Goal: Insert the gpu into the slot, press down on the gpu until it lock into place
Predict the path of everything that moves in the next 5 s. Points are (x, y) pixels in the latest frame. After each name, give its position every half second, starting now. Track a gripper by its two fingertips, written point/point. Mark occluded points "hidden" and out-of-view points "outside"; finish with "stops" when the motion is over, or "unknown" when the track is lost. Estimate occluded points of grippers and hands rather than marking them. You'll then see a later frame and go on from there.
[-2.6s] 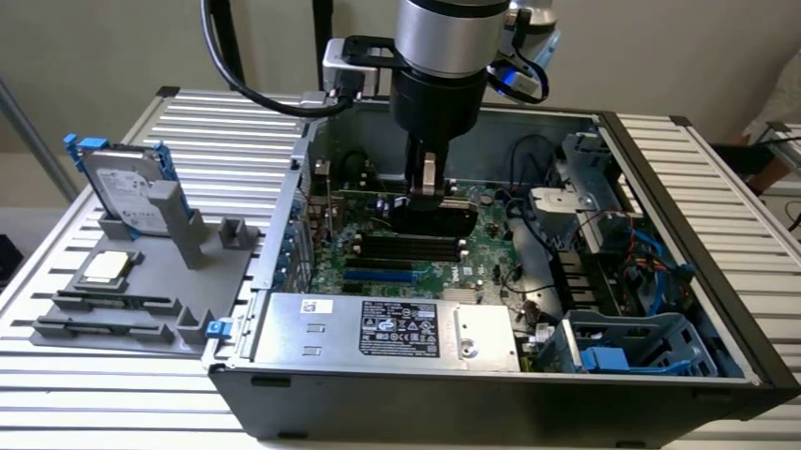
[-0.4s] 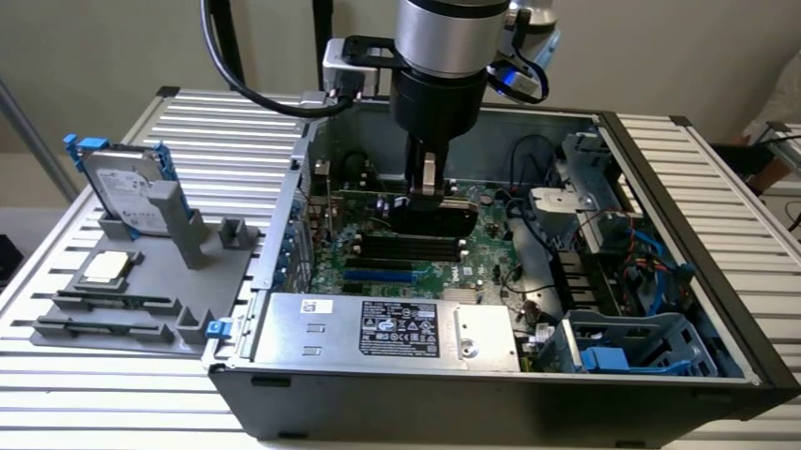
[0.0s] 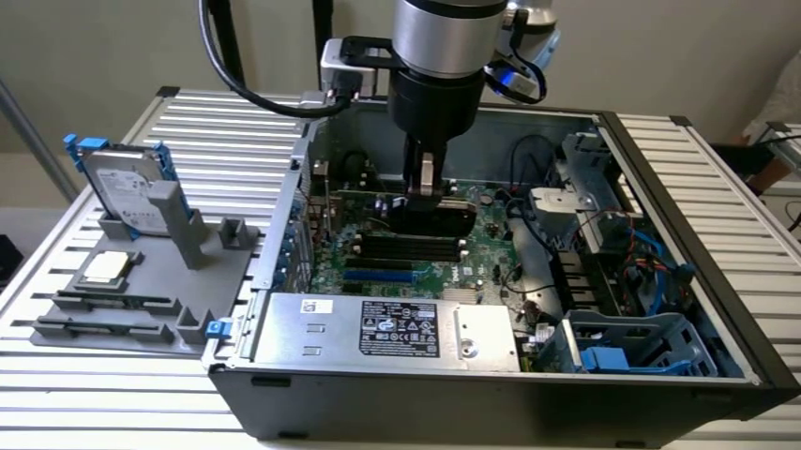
graphics card: (403, 214) (395, 217) (390, 222) (388, 226) (388, 230) (387, 233) (387, 237) stops
gripper: (413, 203)/(413, 215) (404, 205)/(404, 217) (399, 210)/(399, 221) (398, 214)/(398, 226) (397, 218)/(397, 230) (397, 222)/(396, 234) (396, 226)/(396, 238) stops

